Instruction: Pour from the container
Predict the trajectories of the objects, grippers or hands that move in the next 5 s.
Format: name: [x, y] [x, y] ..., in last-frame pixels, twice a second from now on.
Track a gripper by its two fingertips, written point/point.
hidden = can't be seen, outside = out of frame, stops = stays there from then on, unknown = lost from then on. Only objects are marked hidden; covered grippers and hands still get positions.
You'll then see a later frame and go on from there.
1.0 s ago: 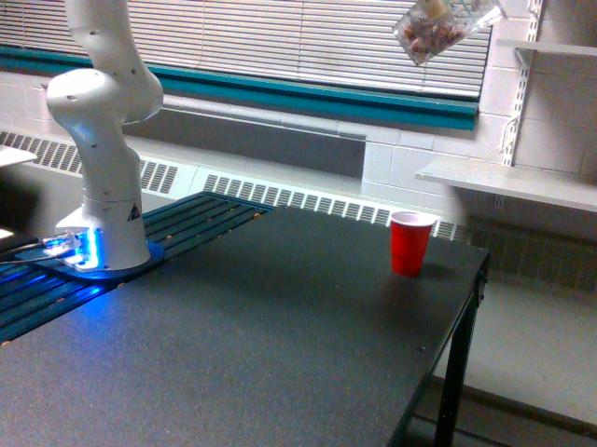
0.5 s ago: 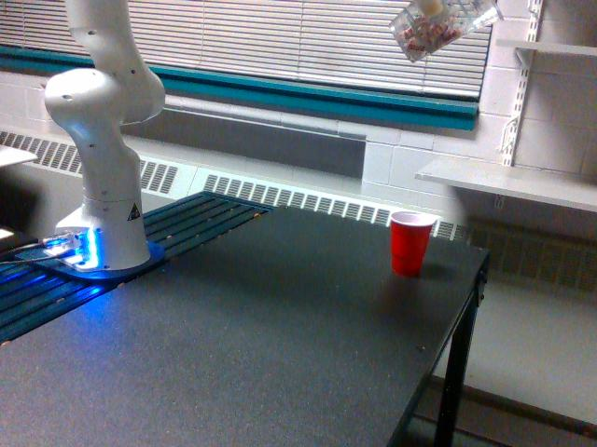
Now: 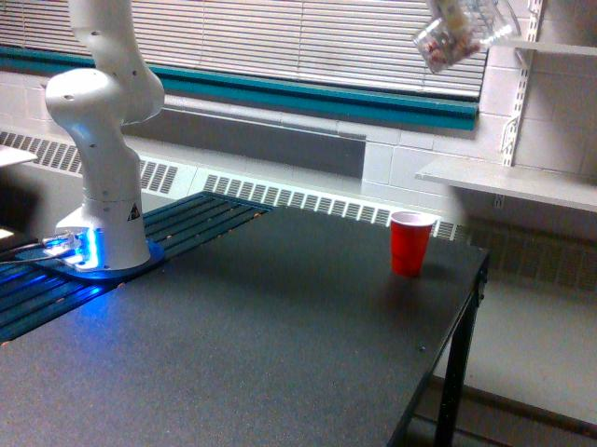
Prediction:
clear plastic container: [466, 31] [485, 63] [456, 91] [428, 118] [403, 144] [395, 161] [388, 167] [381, 175] [379, 181] stops
small reddish-brown pieces: [449, 50] [467, 83] [440, 108] [413, 133] [390, 157] [381, 172] [374, 177] [368, 184] stops
gripper: [464, 41]/[464, 42] [481, 78]/[480, 79] [449, 106]/[448, 106] [416, 128]/[415, 129] [400, 155]/[399, 154] [393, 168]/[392, 167] [386, 173]/[385, 172] [377, 181]/[376, 180] [378, 186]/[377, 184] [379, 189]/[378, 187] [376, 185]/[375, 184]

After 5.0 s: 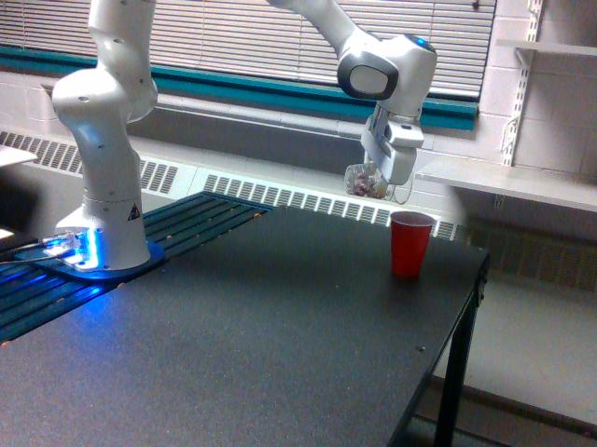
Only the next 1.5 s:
small reddish-brown pieces: [366, 187] [366, 189] [378, 196] [393, 204]

